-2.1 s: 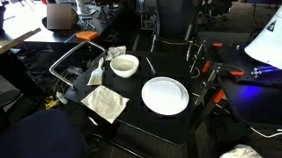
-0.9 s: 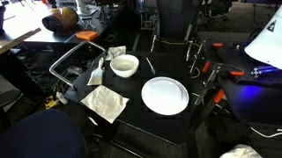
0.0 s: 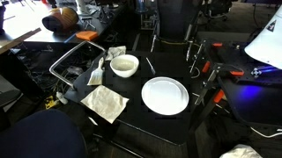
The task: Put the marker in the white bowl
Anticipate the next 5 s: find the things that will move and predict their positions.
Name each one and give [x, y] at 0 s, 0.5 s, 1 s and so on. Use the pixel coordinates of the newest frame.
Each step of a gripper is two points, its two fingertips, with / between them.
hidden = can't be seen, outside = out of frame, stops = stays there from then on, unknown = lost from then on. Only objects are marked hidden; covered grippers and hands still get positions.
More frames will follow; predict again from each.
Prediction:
gripper: [164, 4]/[155, 9] [162, 20]/[147, 26] [161, 28]/[146, 33] [162, 30]/[146, 35] [159, 36]/[142, 40] [160, 44]/[143, 47] [161, 52]/[144, 54] [161, 57]/[145, 59] [160, 60]/[144, 63] [157, 64]/[145, 65] [149, 65]/[147, 65]

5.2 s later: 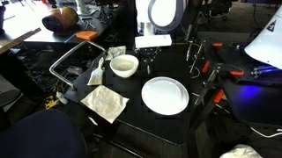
black marker: [148, 66] [148, 54] [145, 39] [137, 37] [129, 34] [125, 35] [125, 40] [126, 45] [127, 52] [123, 58] [121, 60]
gripper: [149, 64]/[147, 64] [150, 52]/[148, 52] [146, 39]/[143, 39] [137, 30]/[135, 29] [130, 28]/[127, 27] [125, 32]/[123, 32] [125, 35]/[123, 36] [125, 43]/[123, 44] [126, 49]/[123, 50] [126, 53]/[122, 55] [130, 51]/[116, 55]

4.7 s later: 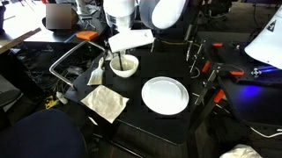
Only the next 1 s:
gripper: [128, 53]/[119, 55] [132, 50]/[114, 55] [132, 50]/[114, 54]

